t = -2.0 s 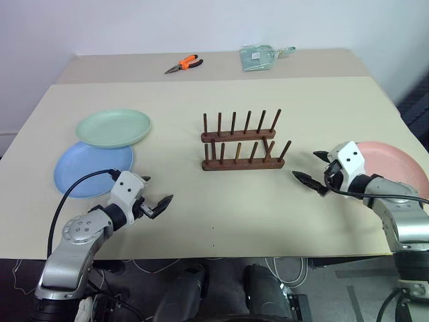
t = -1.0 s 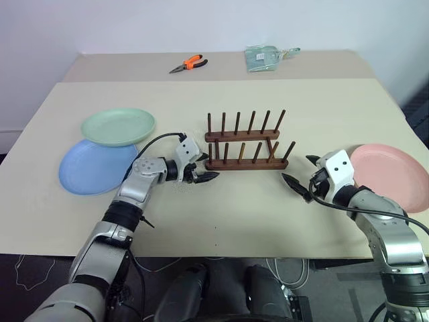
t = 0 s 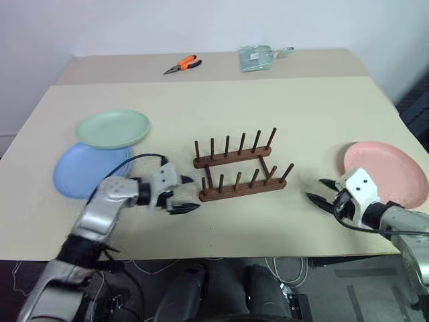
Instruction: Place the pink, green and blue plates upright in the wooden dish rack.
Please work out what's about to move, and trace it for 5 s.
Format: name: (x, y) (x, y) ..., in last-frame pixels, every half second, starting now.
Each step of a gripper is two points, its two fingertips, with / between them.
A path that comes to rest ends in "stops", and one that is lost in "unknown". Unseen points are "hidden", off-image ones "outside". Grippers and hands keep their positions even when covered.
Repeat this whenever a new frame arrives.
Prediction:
wooden dish rack: (239, 170) (244, 169) (243, 150) (243, 142) stops
pink plate: (386, 175) (389, 177) (388, 178) (388, 178) (386, 151) (347, 98) (285, 87) (285, 108) (284, 115) stops
green plate: (113, 129) (119, 128) (118, 129) (118, 129) (118, 129) (116, 129) (116, 129) (116, 129) (116, 128) (117, 127) (138, 121)
left gripper: (200, 205)/(194, 180) (223, 212)/(219, 203) (216, 184)/(211, 177) (223, 183)/(218, 177) (231, 180)/(225, 173) (222, 169)/(216, 161) (216, 166)/(211, 157) (214, 164)/(202, 153) (181, 156)/(164, 144) (112, 139)/(106, 143) (110, 137)/(108, 141)
right gripper: (306, 194)/(318, 180) (280, 197)/(282, 195) (282, 180)/(291, 172) (323, 177)/(335, 169) (344, 153)/(349, 149) (321, 96)/(326, 94) (287, 69)/(290, 67) (293, 72)/(306, 67) (282, 72)/(308, 56) (238, 102)/(262, 67) (231, 117)/(253, 80)

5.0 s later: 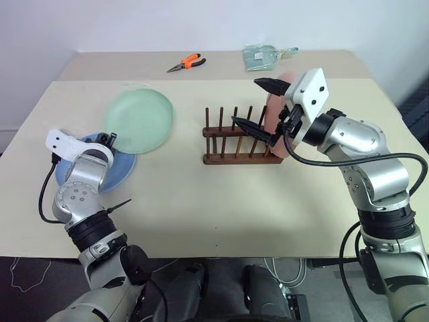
wooden dish rack: (243, 141) (240, 140) (240, 140) (239, 140) (237, 140) (235, 140) stops
pink plate: (284, 115) (281, 114) (280, 114) (278, 114) (276, 114) (273, 113) (273, 113) (273, 113) (272, 112) stops
green plate: (138, 121) (153, 127) (158, 129) (158, 130) (156, 131) (158, 122) (153, 88) (148, 44) (173, 51) (199, 57) (212, 61)
blue plate: (96, 164) (93, 165) (92, 165) (90, 166) (76, 164) (74, 164) stops
left gripper: (110, 137)/(108, 141) (126, 119)/(125, 128) (131, 120)/(129, 128) (131, 127)/(128, 134) (131, 129)/(128, 134) (130, 129)/(127, 135) (119, 93)/(116, 99) (107, 49)/(103, 54) (132, 48)/(118, 60) (158, 48)/(134, 65) (151, 80)/(124, 88)
right gripper: (231, 117)/(253, 80) (218, 126)/(237, 85) (217, 133)/(233, 93) (219, 140)/(235, 102) (221, 144)/(237, 108) (221, 144)/(237, 107) (217, 142)/(232, 103) (213, 140)/(226, 99) (210, 129)/(215, 103) (206, 118)/(205, 107) (211, 103)/(214, 98)

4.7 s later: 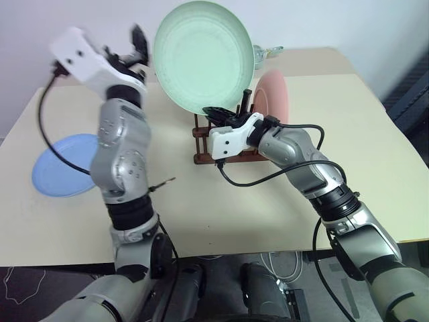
green plate: (204, 58) (218, 63) (230, 78) (235, 99) (235, 113) (235, 113) (235, 114) (235, 114) stops
blue plate: (72, 165) (71, 166) (70, 166) (70, 166) (70, 166) (71, 165) (70, 168) (102, 133) (150, 99) (174, 92) (168, 91)
left gripper: (137, 24)/(107, 47) (161, 117)/(135, 115) (187, 168)/(165, 153) (205, 184)/(184, 165) (184, 175)/(160, 159) (68, 140)/(40, 146) (34, 178)/(28, 188) (70, 143)/(66, 147) (109, 97)/(104, 102) (121, 74)/(106, 82) (58, 47)/(21, 65)
right gripper: (205, 115)/(202, 108) (216, 95)/(221, 92) (226, 90)/(234, 88) (230, 92)/(243, 87) (220, 98)/(241, 78) (192, 134)/(202, 87) (183, 154)/(190, 109) (183, 154)/(188, 109) (177, 149)/(179, 122) (172, 145)/(170, 139) (172, 144)/(168, 139)

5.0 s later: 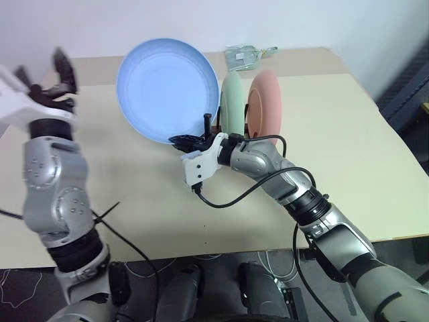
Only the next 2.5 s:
blue plate: (168, 91) (178, 93) (189, 94) (195, 102) (196, 113) (199, 116)
left gripper: (58, 47)/(21, 65) (102, 97)/(69, 104) (146, 146)/(116, 143) (167, 167)/(139, 158) (174, 169)/(147, 160) (173, 171)/(146, 161)
right gripper: (172, 144)/(168, 139) (178, 119)/(179, 116) (185, 94)/(191, 94) (187, 85)/(194, 85) (178, 73)/(198, 68) (256, 82)/(288, 69)

